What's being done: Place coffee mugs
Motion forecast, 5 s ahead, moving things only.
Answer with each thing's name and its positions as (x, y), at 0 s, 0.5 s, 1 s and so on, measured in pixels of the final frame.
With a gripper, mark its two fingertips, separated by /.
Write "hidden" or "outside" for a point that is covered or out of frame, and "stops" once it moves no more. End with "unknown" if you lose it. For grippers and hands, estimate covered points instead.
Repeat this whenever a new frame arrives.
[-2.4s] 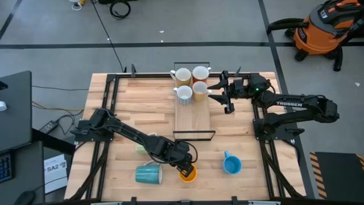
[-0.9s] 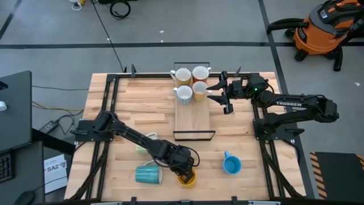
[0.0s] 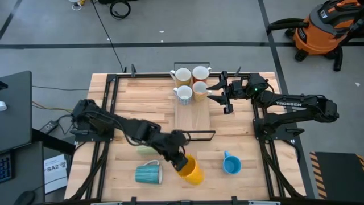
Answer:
yellow-orange mug: (191, 170) (191, 129) (185, 116) (182, 110) stops
robot's left gripper: (185, 163)/(186, 164) (183, 126)/(184, 126) (173, 112)/(174, 112) (175, 113)/(176, 113) (175, 111)/(176, 111) (175, 109)/(176, 109) (175, 109)/(176, 109) (173, 109)/(178, 109) (173, 107)/(177, 107) (169, 107)/(172, 111) (154, 114)/(155, 119)

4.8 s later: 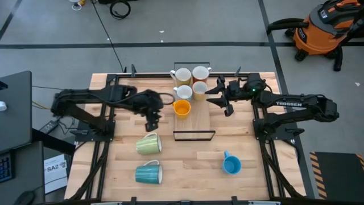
small blue mug: (231, 164) (231, 164) (231, 164) (231, 164) (231, 164) (231, 164) (231, 164) (231, 164) (231, 163) (237, 157) (242, 142)
robot's left gripper: (160, 112)/(161, 117) (150, 114)/(150, 119) (155, 111)/(156, 115) stops
robot's right gripper: (206, 99)/(205, 93) (206, 100)/(207, 95) (222, 132)/(223, 128) (230, 152)/(230, 147) (230, 160)/(229, 154) (234, 157)/(233, 151) (232, 159)/(231, 153) (232, 160)/(231, 154) (232, 157)/(232, 156) (237, 153)/(237, 153) (250, 136)/(250, 136)

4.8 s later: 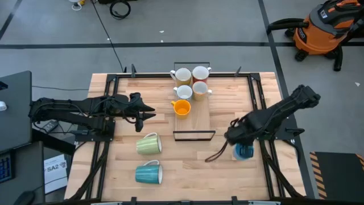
small blue mug: (243, 150) (241, 130) (227, 117) (213, 108) (206, 109) (203, 108) (202, 108) (200, 107) (197, 108) stops
robot's right gripper: (245, 144)/(245, 144) (247, 126)/(247, 126) (236, 112)/(237, 112) (220, 109)/(220, 109) (212, 108)/(213, 108) (210, 108)/(211, 108) (208, 107)/(209, 107) (204, 106)/(208, 106) (201, 107)/(205, 107) (205, 101)/(208, 101) (212, 92)/(215, 90)

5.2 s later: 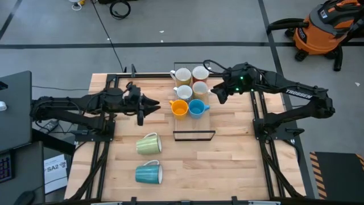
teal mug with white handle: (149, 173) (149, 173) (149, 173) (149, 173) (149, 173) (149, 173) (151, 172) (159, 167) (164, 162) (166, 159) (166, 159)
robot's left gripper: (160, 103)/(160, 107) (168, 118)/(168, 123) (153, 149)/(152, 154) (136, 167)/(136, 172) (128, 179)/(129, 184) (130, 180)/(132, 185) (136, 178)/(138, 183) (147, 173)/(149, 178) (155, 170)/(156, 175) stops
robot's right gripper: (211, 91)/(213, 88) (206, 92)/(208, 89) (201, 107)/(201, 104) (189, 135)/(189, 131) (181, 161)/(180, 157) (174, 170)/(174, 167) (172, 172)/(172, 168) (173, 168)/(174, 164) (175, 163)/(177, 160) (176, 162)/(178, 159) (177, 166)/(178, 162)

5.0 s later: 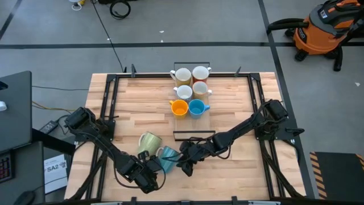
teal mug with white handle: (166, 159) (167, 158) (167, 157) (167, 157) (168, 157) (167, 157) (169, 158) (173, 159) (178, 161) (182, 157) (185, 132)
robot's left gripper: (156, 169)/(158, 174) (158, 171)/(159, 176) (156, 165)/(158, 170) (155, 164)/(158, 168) (157, 165)/(159, 169) (157, 165)/(160, 170) (158, 166)/(160, 170) (152, 172)/(153, 177) (149, 174)/(149, 179) (152, 169)/(153, 175) (156, 166)/(157, 171)
robot's right gripper: (177, 166)/(178, 162) (177, 160)/(178, 157) (179, 161)/(181, 157) (181, 160)/(183, 156) (180, 158)/(182, 155) (174, 164)/(176, 160) (173, 164)/(173, 164) (176, 169)/(176, 169) (187, 176)/(187, 176) (198, 164)/(197, 164) (198, 137)/(197, 136)

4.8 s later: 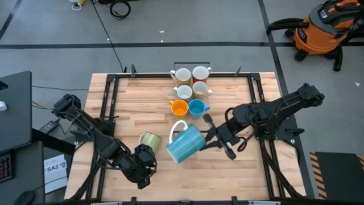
teal mug with white handle: (185, 143) (184, 116) (186, 113) (184, 117) (182, 122) stops
robot's left gripper: (155, 167)/(156, 172) (159, 162)/(160, 167) (161, 152)/(163, 156) (161, 147)/(163, 152) (161, 147)/(164, 152) (161, 147)/(164, 152) (161, 147)/(163, 152) (161, 147)/(163, 152) (161, 148)/(163, 152) (161, 148)/(163, 152) (154, 131)/(157, 135)
robot's right gripper: (199, 150)/(199, 149) (196, 124)/(196, 123) (198, 118)/(198, 117) (192, 120)/(191, 120) (195, 124)/(195, 123) (194, 125)/(193, 125) (195, 126)/(194, 126) (195, 126)/(193, 125) (195, 127)/(192, 125) (194, 127)/(190, 125) (196, 125)/(192, 121)

